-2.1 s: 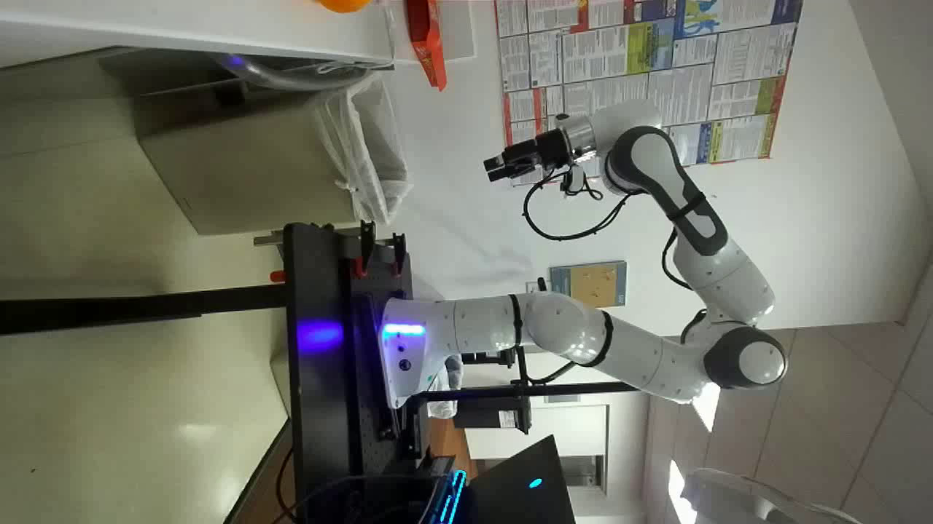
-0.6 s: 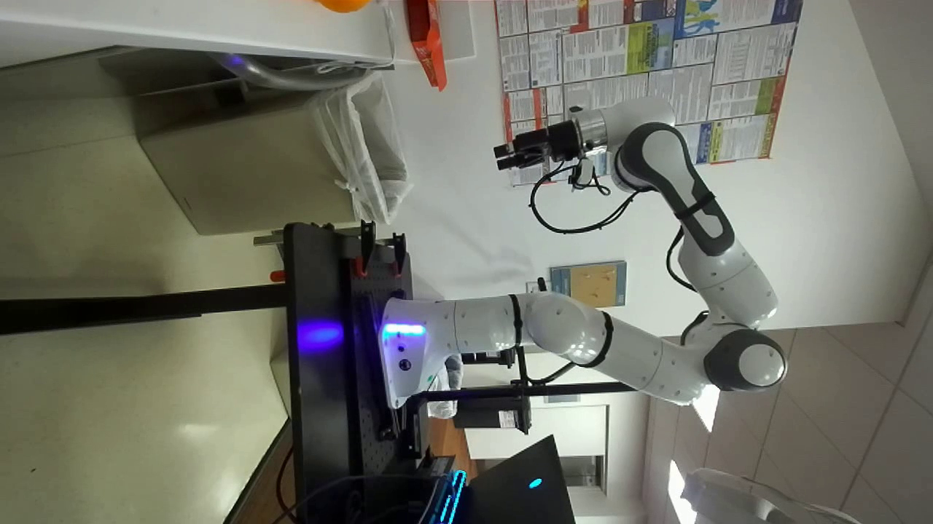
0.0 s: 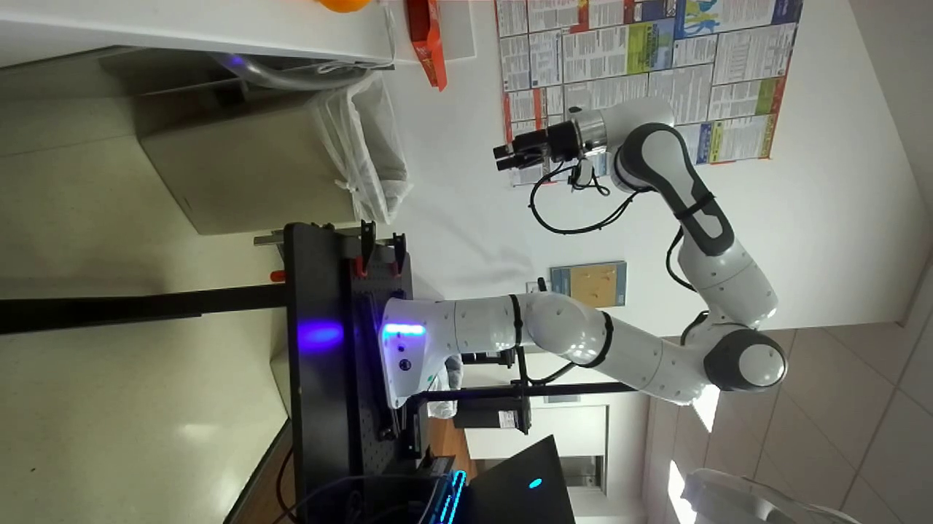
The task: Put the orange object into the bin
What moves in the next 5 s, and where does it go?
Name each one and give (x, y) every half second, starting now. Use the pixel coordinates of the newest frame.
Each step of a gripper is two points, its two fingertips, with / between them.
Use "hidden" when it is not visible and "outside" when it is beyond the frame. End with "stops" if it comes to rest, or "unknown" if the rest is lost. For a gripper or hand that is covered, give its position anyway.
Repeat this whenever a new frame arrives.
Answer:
gripper: (497, 164)/(494, 153) (485, 168)/(482, 161) (481, 158)/(479, 160) (474, 141)/(473, 150) (458, 125)/(458, 141) (441, 95)/(437, 107) (417, 62)/(408, 67) (418, 12)/(410, 13) outside outside outside

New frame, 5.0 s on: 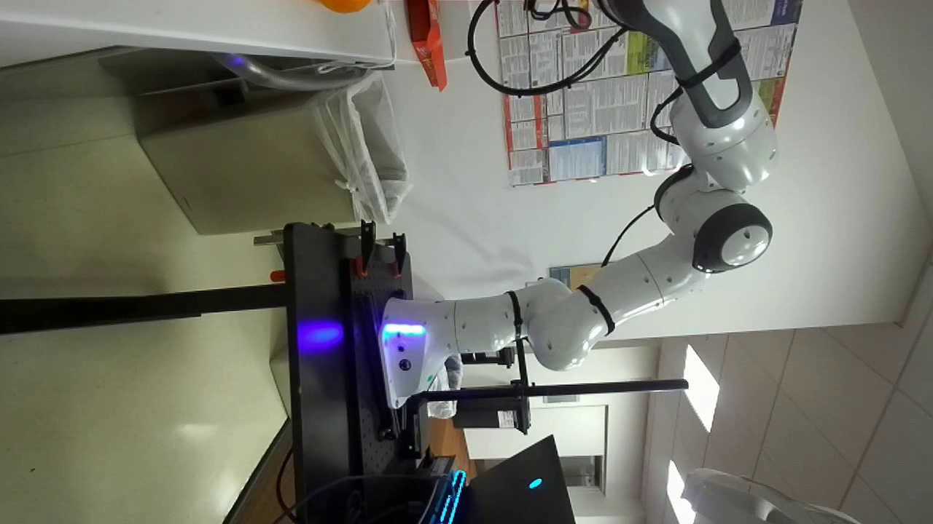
orange ball: (344, 0) (344, 0) (344, 0) (344, 0) (344, 0) (344, 0) (344, 0) (346, 0) (349, 0) (353, 0) (413, 0)

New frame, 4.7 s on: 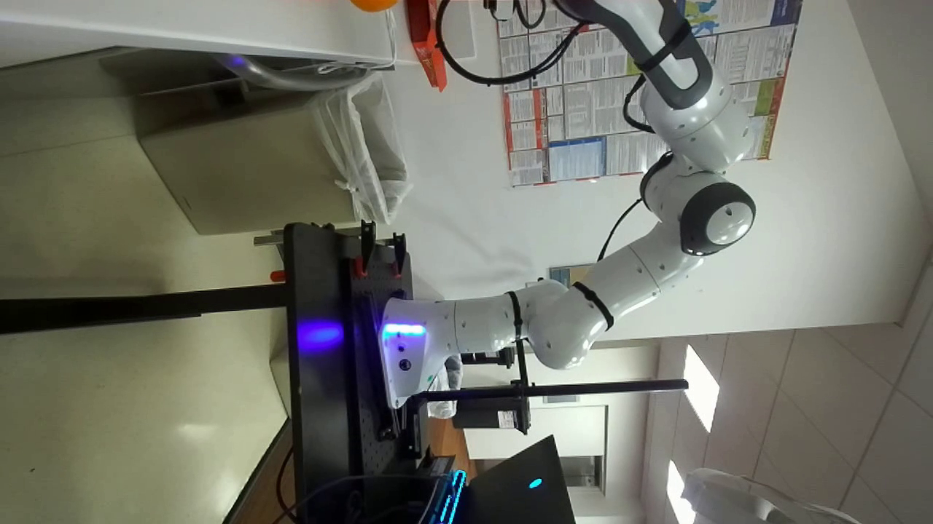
orange ball: (373, 0) (447, 1) (498, 23) (528, 76) (534, 122) (527, 143) (514, 152) (502, 142) (489, 137) (475, 138) (469, 140)
gripper: outside outside (495, 26)/(492, 15) (522, 88)/(521, 74) (528, 135)/(527, 118) (523, 156)/(522, 138) (510, 166)/(507, 148) (500, 152)/(497, 134) (486, 146)/(482, 128) (472, 151)/(467, 134) (468, 150)/(463, 133)

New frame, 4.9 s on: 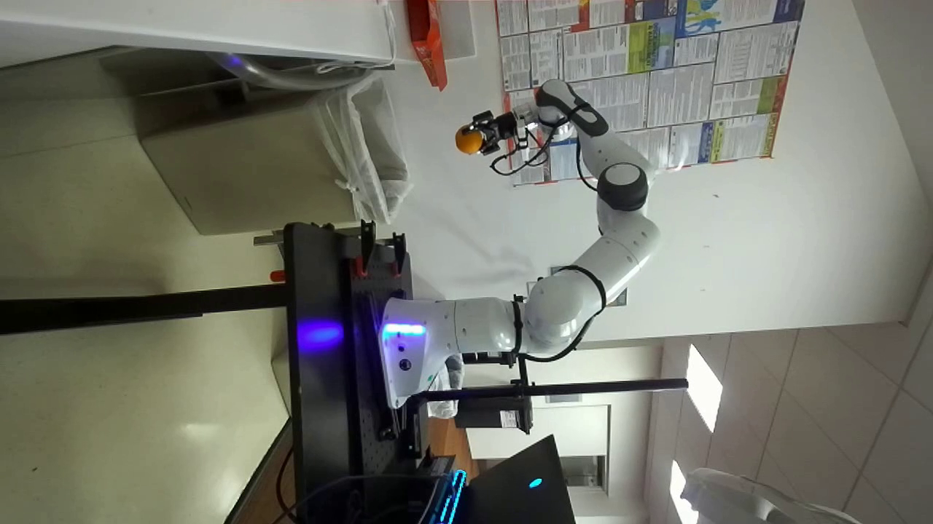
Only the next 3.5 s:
gripper: (468, 151)/(463, 134) (472, 149)/(466, 129) (477, 146)/(471, 126) (495, 128)/(491, 110) (526, 103)/(527, 90) (544, 101)/(550, 97) (537, 125)/(548, 129) (524, 141)/(537, 146)

